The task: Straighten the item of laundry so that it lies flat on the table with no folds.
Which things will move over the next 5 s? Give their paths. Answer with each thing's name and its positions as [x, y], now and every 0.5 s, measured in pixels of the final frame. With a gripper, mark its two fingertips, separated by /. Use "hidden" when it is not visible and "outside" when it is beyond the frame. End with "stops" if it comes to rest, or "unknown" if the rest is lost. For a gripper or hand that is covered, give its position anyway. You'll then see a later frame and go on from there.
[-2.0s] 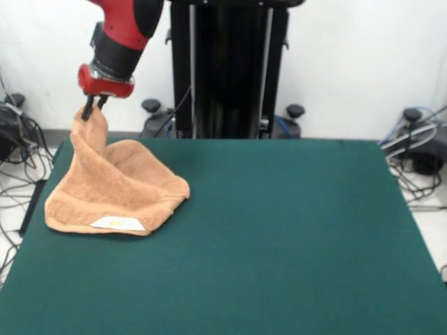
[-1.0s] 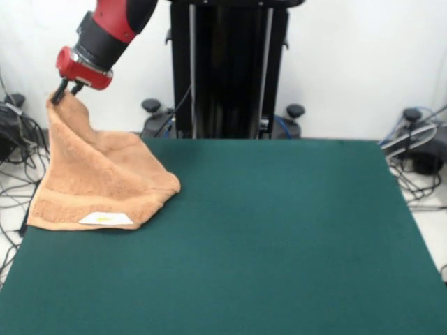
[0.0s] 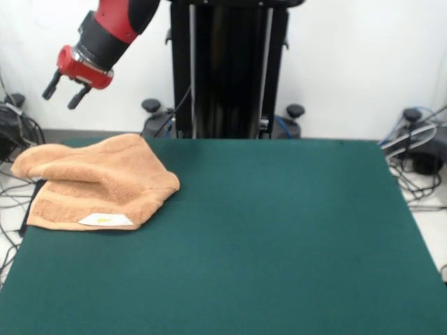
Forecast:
gripper: [71, 108]/[53, 102] [76, 110]/[58, 102] [86, 111]/[68, 104] [90, 126]/[72, 118] [93, 139]/[77, 131] [100, 148]/[84, 140] [123, 167]/[106, 160] [145, 184]/[127, 178] [162, 194]/[144, 188] [179, 205]/[161, 199] [175, 203]/[157, 197]

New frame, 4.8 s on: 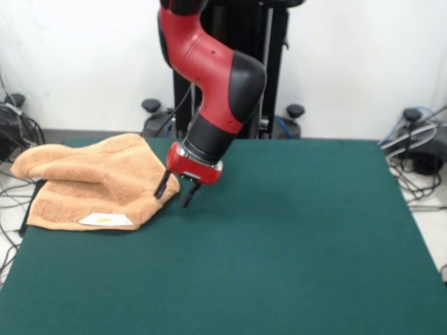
orange towel: [98, 182] [88, 178] [79, 174] [76, 173] [75, 173] [74, 173] [73, 173] [75, 174] [78, 175] [93, 180] [111, 185]
gripper: [181, 205]/[163, 199] [155, 194]/[139, 185] [128, 177]/[117, 162] [124, 178]/[111, 165] [122, 164]/[107, 153] [108, 148]/[108, 148] [106, 148]/[106, 148] [108, 150]/[108, 150] [116, 154]/[116, 154] [131, 164]/[131, 164] [153, 175]/[153, 175]

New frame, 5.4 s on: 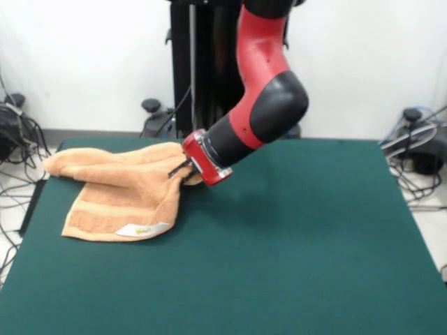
orange towel: [127, 190] [149, 193] [171, 197] [188, 202] [192, 204] [193, 204] [189, 201] [187, 200] [183, 198] stops
gripper: [172, 183]/[172, 183] [195, 191]/[195, 191] [219, 201]/[219, 201] [234, 210]/[234, 210] [241, 215]/[241, 215] [236, 212]/[236, 212] [228, 211]/[228, 211] [227, 213]/[225, 208] [224, 216]/[217, 197] [250, 210]/[239, 192] [286, 181]/[269, 164]

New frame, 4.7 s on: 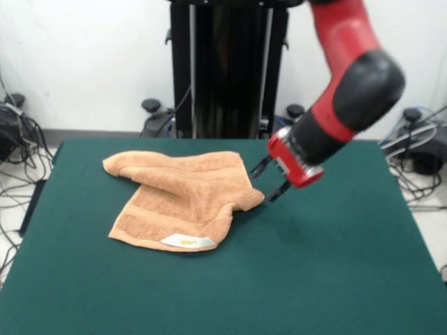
gripper: [269, 198]/[256, 181] [286, 180]/[265, 167] [208, 169]/[187, 162] [206, 156]/[187, 153] [213, 163]/[193, 162] [205, 162]/[186, 161] [182, 149]/[163, 149] [142, 138]/[123, 139] [112, 125]/[92, 125] [118, 124]/[99, 125] [135, 133]/[118, 136]

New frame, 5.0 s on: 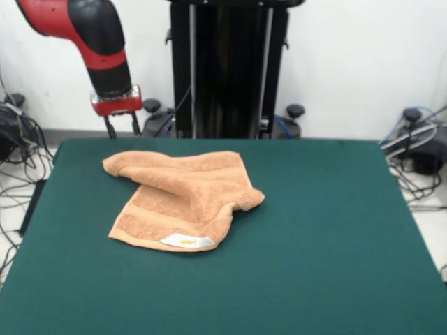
orange towel: [184, 198] [184, 198] [184, 198] [184, 198] [184, 198] [184, 198] [184, 198] [186, 199] [197, 197] [206, 194] [205, 201]
gripper: [135, 132]/[118, 136] [139, 148]/[121, 152] [126, 162]/[107, 166] [106, 178]/[85, 181] [115, 203]/[95, 206] [118, 207]/[98, 210] [118, 208]/[98, 211] [123, 209]/[103, 213] [165, 215]/[146, 222] [201, 206]/[183, 215] [177, 194]/[160, 203]

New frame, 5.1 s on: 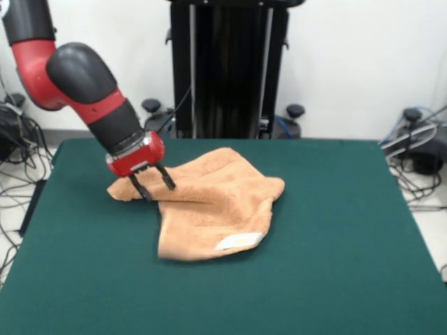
gripper: [171, 189]/[154, 198] [155, 177]/[139, 186] [150, 189]/[133, 197] [149, 203]/[131, 212] [163, 210]/[145, 220] [183, 216]/[166, 227] [186, 216]/[169, 228] [168, 214]/[150, 225] [145, 218]/[126, 227] [139, 223]/[119, 231] [141, 225]/[121, 233]

